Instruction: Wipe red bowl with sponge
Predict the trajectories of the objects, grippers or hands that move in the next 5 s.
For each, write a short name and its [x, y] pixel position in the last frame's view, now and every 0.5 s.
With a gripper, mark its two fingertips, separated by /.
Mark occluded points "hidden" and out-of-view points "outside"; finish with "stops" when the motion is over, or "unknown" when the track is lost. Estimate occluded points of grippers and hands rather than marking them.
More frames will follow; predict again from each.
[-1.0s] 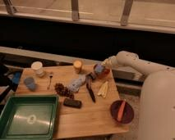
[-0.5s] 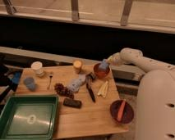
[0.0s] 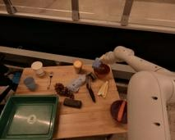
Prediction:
blue sponge: [97, 63] [98, 69] [104, 68] [100, 63] [102, 67] [103, 70] [103, 65] [100, 67] [100, 71] [100, 69] [97, 68]
robot's right gripper: [102, 60]/[105, 62] [102, 63]/[106, 65] [110, 63]/[113, 66] [106, 60]/[109, 62] [104, 64]/[107, 66] [108, 66]/[111, 68] [108, 61]/[111, 63] [105, 63]/[108, 65] [104, 67]/[107, 70] [110, 64]/[113, 66] [101, 63]/[104, 65]

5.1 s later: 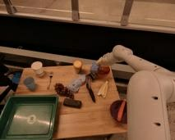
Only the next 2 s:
blue sponge: [94, 69] [97, 70] [101, 69] [99, 66] [99, 68]
robot's right gripper: [99, 63]/[102, 65] [100, 65]/[103, 67] [108, 64]/[111, 66] [104, 61]/[107, 63] [106, 64]/[109, 66]

